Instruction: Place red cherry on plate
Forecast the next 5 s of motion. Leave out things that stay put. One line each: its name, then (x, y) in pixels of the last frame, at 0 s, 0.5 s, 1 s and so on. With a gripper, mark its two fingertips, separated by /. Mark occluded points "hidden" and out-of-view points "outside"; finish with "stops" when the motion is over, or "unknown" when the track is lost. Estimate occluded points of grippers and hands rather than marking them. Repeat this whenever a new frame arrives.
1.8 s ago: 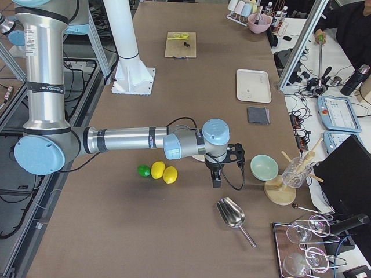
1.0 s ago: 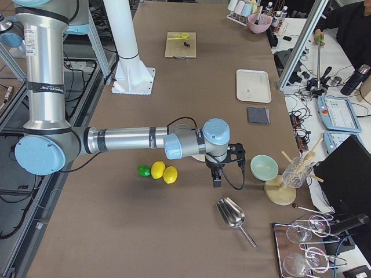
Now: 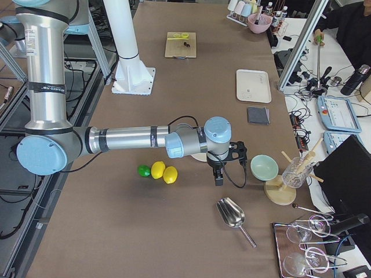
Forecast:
round white plate: (205, 149) (205, 149) (205, 149) (205, 149) (205, 149) (205, 149) (205, 149) (205, 149) (205, 148) (205, 142) (207, 128)
robot's right gripper: (215, 163)/(218, 182) (215, 163)/(218, 182) (216, 162)/(218, 181) (216, 162)/(218, 181) (216, 160)/(219, 178) (214, 150)/(219, 167) (211, 149)/(215, 165) (207, 150)/(210, 165) (205, 151)/(207, 164) (207, 156)/(207, 158) (211, 144)/(211, 145)

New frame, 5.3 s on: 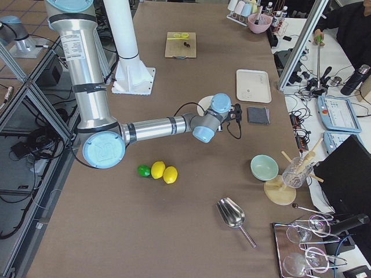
round white plate: (213, 107) (211, 86) (207, 82) (204, 81) (201, 79) stops
robot's left gripper: outside outside outside outside outside (220, 1)/(218, 4) (207, 14)/(205, 17) (199, 27)/(195, 32) (191, 37)/(186, 41) (188, 40)/(183, 44) (187, 42)/(184, 44)
robot's right gripper: (218, 123)/(218, 124) (213, 96)/(213, 97) (204, 89)/(204, 89) (201, 86)/(201, 87) (202, 84)/(202, 90) (210, 80)/(209, 93) (220, 90)/(220, 103) (225, 99)/(225, 112) (225, 102)/(225, 115) stops

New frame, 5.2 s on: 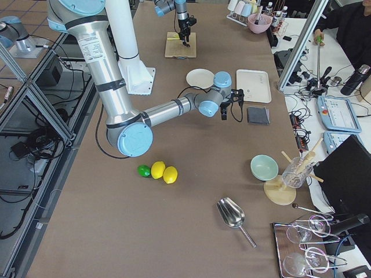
pair of dark red cherries: (187, 45) (189, 43) (191, 42) (194, 44) (199, 57) (202, 67) (201, 72) (200, 77) stops
robot's left gripper: (187, 42)/(184, 44) (186, 44)/(185, 44) (187, 42)/(186, 42) (193, 41)/(193, 41) (201, 52)/(201, 52) (200, 70)/(200, 70) (199, 74)/(198, 75) (202, 66)/(198, 70) (218, 44)/(216, 49) (224, 29)/(223, 34) (224, 13)/(224, 19)
robot's right gripper: (224, 105)/(224, 118) (224, 105)/(224, 119) (224, 104)/(225, 118) (225, 104)/(225, 118) (225, 104)/(225, 117) (224, 106)/(224, 119) (224, 106)/(224, 120) (225, 107)/(225, 120) (230, 123)/(232, 137) (230, 148)/(234, 164) (227, 170)/(230, 189)

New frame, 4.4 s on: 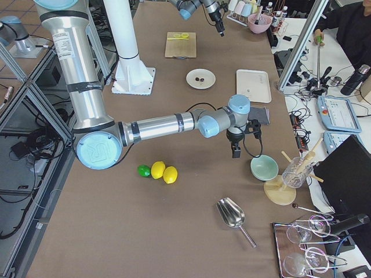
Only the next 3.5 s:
robot's left gripper: (223, 31)/(222, 36) (225, 19)/(225, 25) outside/(221, 1) outside stops
robot's right gripper: (231, 142)/(234, 157) (228, 167)/(232, 185) (225, 174)/(227, 193) (225, 173)/(226, 192) (225, 171)/(226, 191) (223, 165)/(224, 185) (220, 168)/(221, 187) (220, 169)/(221, 188)

